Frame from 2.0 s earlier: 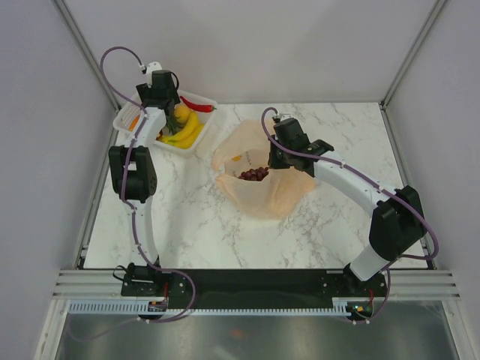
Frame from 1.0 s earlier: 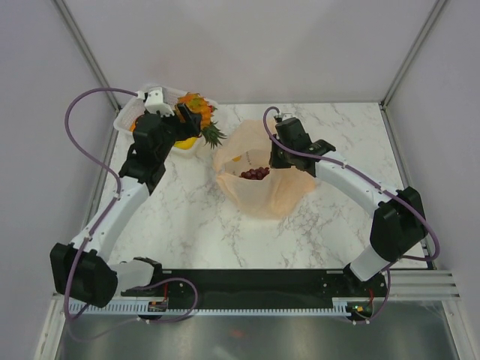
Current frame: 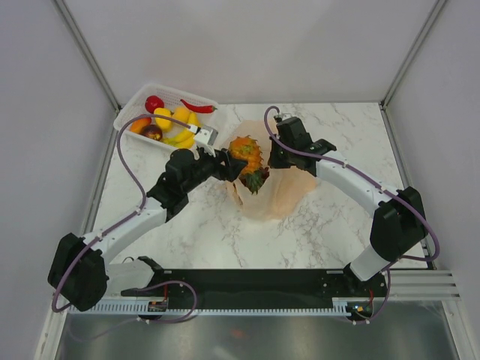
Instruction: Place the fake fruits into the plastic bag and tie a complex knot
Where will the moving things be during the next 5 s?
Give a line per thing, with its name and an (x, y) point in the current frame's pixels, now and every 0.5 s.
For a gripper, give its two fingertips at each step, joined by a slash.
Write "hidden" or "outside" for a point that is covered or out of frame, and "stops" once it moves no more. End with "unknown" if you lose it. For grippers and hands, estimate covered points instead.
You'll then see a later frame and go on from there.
translucent peach plastic bag: (269, 171) (268, 170) (270, 167) (272, 164) (275, 162) (275, 160) (276, 158) stops
toy pineapple: (247, 160) (256, 175) (267, 172) (270, 168) (271, 163) (273, 163) stops
dark red grape bunch: (256, 176) (247, 192) (251, 189) (252, 183) (254, 178) (256, 173) (259, 169) stops
robot's left gripper: (230, 154)/(246, 161) (241, 170)/(257, 177) (251, 169)/(268, 171) (257, 157)/(274, 155) (244, 155)/(267, 155) (228, 160)/(250, 161) (228, 165)/(250, 166) (231, 173)/(249, 175) (235, 168)/(253, 169) (210, 144)/(231, 142) (221, 161)/(241, 164)

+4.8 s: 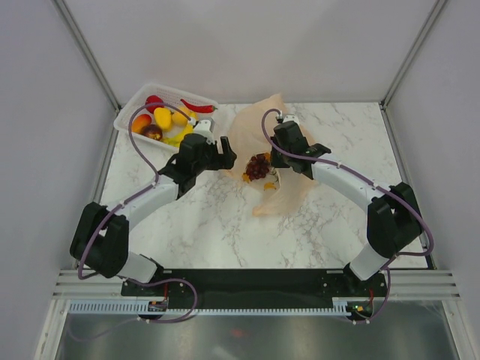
robot's left gripper: (215, 155)/(235, 156) (228, 171)/(246, 173) (244, 174)/(244, 174) (238, 149)/(238, 149) (239, 114)/(239, 114) (243, 114)/(243, 114) (226, 112)/(232, 113) (172, 108)/(196, 105) (153, 115)/(174, 108) (152, 121)/(172, 116) (155, 119)/(171, 116)
robot's right gripper: (273, 160)/(273, 160) (272, 160)/(272, 160) (273, 161)/(273, 161) (278, 157)/(278, 157) (282, 141)/(282, 141) (281, 141)/(281, 141) (268, 159)/(268, 159) stops

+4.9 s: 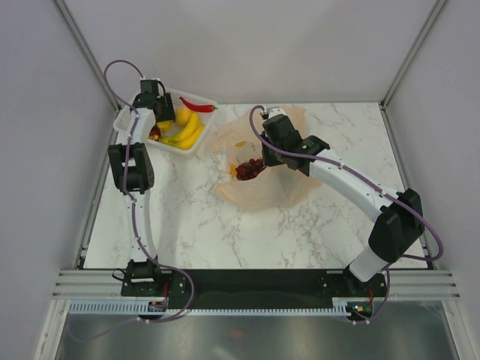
dark red grape bunch: (251, 169) (251, 169) (251, 169) (251, 169) hidden (259, 164) stops
yellow bell pepper: (164, 121) (183, 121) (217, 140) (249, 159) (258, 171) (247, 194) stops
dark purple-red fruit: (151, 133) hidden (161, 129) (161, 129) (161, 129) (161, 129) (161, 129) (162, 129) (162, 128) (192, 142) (232, 162)
red chili pepper: (198, 106) (197, 106) (197, 106) (197, 106) (197, 106) (197, 106) (197, 106) (196, 109) (194, 115) (192, 118) (191, 118)
yellow-orange peach: (181, 115) hidden (180, 116) (180, 116) (180, 116) (180, 116) (180, 116) (179, 118) (174, 121) (172, 123) (172, 125)
robot's left gripper: (157, 120)/(172, 117) (153, 108)/(171, 103) (215, 145)/(231, 147) (242, 165)/(257, 166) (264, 168)/(283, 171) (215, 139)/(238, 143) (158, 122)/(180, 114) (151, 127)/(171, 119) (158, 131)/(173, 126) (169, 129)/(184, 123) (225, 163)/(239, 163)
robot's right gripper: (266, 157)/(266, 157) (266, 157)/(266, 157) (265, 157)/(265, 157) (267, 154)/(267, 154) (279, 151)/(279, 151) stops

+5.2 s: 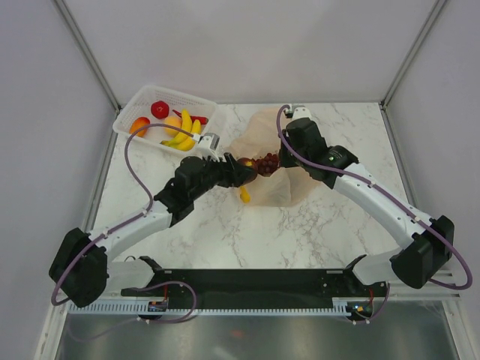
dark purple-red fruit: (246, 169) (265, 157) (272, 164) (276, 175) (278, 180) (278, 180) (279, 181) (281, 182) (281, 182) (281, 182) hidden
white plastic basket: (165, 121) (165, 121) (165, 121) (165, 121) (165, 121) (165, 121) (161, 121) (156, 121) stops
yellow bananas: (185, 133) (185, 133) (185, 133) (185, 133) (185, 133) (185, 133) (180, 133) (176, 133) stops
red chili pepper: (191, 118) (191, 118) (191, 118) (191, 118) (191, 118) (191, 118) (187, 118) (183, 118) stops
round red fruit: (160, 110) (159, 110) (158, 110) (158, 110) (158, 110) hidden hidden (150, 111) stops
yellow-orange peach: (172, 125) (172, 125) (172, 125) (172, 125) (172, 125) (172, 125) (168, 126) (164, 126) stops
robot's left gripper: (236, 166)/(251, 168) (254, 152)/(270, 154) (279, 169)/(294, 172) (257, 160)/(279, 165) (168, 128)/(192, 120) (149, 105)/(170, 97) (137, 117)/(158, 115) (125, 133)/(145, 131) (133, 127)/(146, 126) (134, 120)/(147, 115) (199, 145)/(212, 144)
robot's right gripper: (281, 155)/(281, 155) (280, 158)/(280, 158) (289, 153)/(289, 153) (291, 154)/(291, 154) (291, 156)/(291, 156) (290, 158)/(290, 158) (293, 160)/(293, 160) (293, 163)/(293, 163) (294, 164)/(294, 164) (295, 163)/(295, 163) (288, 168)/(288, 168)

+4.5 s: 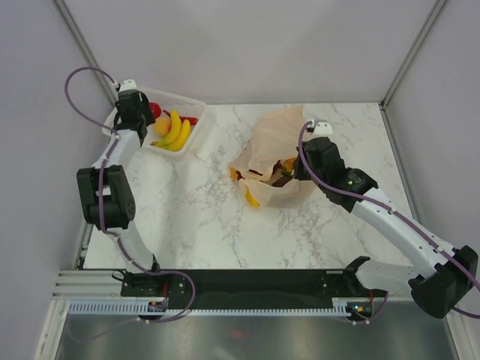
toy pineapple: (289, 164) (289, 164) (289, 164) (289, 164) hidden (294, 172) (293, 171) (293, 164) (293, 163) (293, 160) (293, 158)
yellow bell pepper: (254, 196) hidden hidden hidden (269, 192) (268, 195) (267, 195) (268, 196) (266, 196) stops
dark purple-red fruit: (281, 182) hidden hidden hidden hidden (294, 187) stops
red-orange mango: hidden hidden (275, 184) (284, 176) (289, 165) (289, 159) (288, 161) (280, 179) stops
robot's left gripper: (134, 120)/(147, 116) (199, 145)/(212, 144) (246, 174)/(256, 182) (284, 177)/(291, 188) (281, 167)/(292, 175) (297, 144)/(308, 151) (277, 154)/(296, 163) (257, 162)/(275, 174) (257, 172)/(272, 184) (263, 161)/(280, 172) (277, 160)/(277, 160)
robot's right gripper: (295, 163)/(295, 163) (288, 168)/(288, 168) (285, 170)/(285, 170) (290, 168)/(290, 168) (301, 168)/(301, 168) stops

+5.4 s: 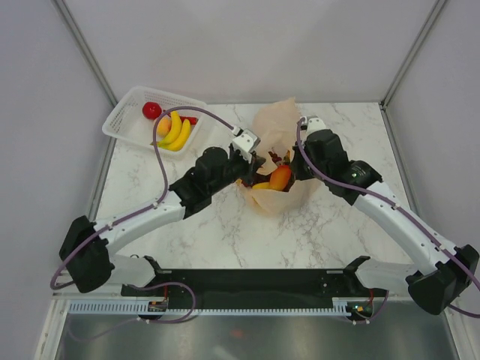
translucent peach plastic bag: (279, 157) (278, 164) (279, 163) (279, 163) (279, 163) (279, 162) (276, 162) (269, 164) (265, 165) (264, 166) (259, 176)
toy pineapple: (292, 161) (285, 177) hidden hidden hidden hidden hidden hidden hidden hidden (275, 173)
dark red grape bunch: (263, 172) (258, 175) (253, 178) (253, 178) (253, 178) (253, 179) (253, 184) (256, 192) (258, 198) (258, 199) (240, 198)
yellow bell pepper: (263, 191) (265, 195) (263, 199) (263, 198) (263, 198) (263, 196) (265, 194) hidden hidden (271, 218) (271, 190)
dark purple-red fruit: (288, 186) hidden hidden (283, 202) (283, 202) hidden hidden hidden hidden hidden hidden
red-orange mango: (280, 178) (271, 176) (259, 177) (259, 178) (259, 178) (260, 178) (263, 176) hidden hidden (272, 207) (257, 191)
robot's left gripper: (265, 159)/(265, 159) (249, 173)/(249, 173) (235, 175)/(235, 175) (233, 181)/(233, 181) (231, 182)/(231, 182) (232, 182)/(232, 182) (230, 161)/(230, 161) (231, 174)/(231, 174) (228, 189)/(228, 189) (228, 189)/(228, 189) (225, 175)/(225, 175)
robot's right gripper: (291, 166)/(291, 166) (272, 161)/(287, 156) (250, 214)/(270, 207) (238, 224)/(266, 228) (246, 201)/(270, 211) (266, 199)/(266, 199) (271, 175)/(271, 175) (242, 203)/(269, 197) (246, 238)/(274, 239) (274, 232)/(274, 232) (296, 164)/(296, 164)

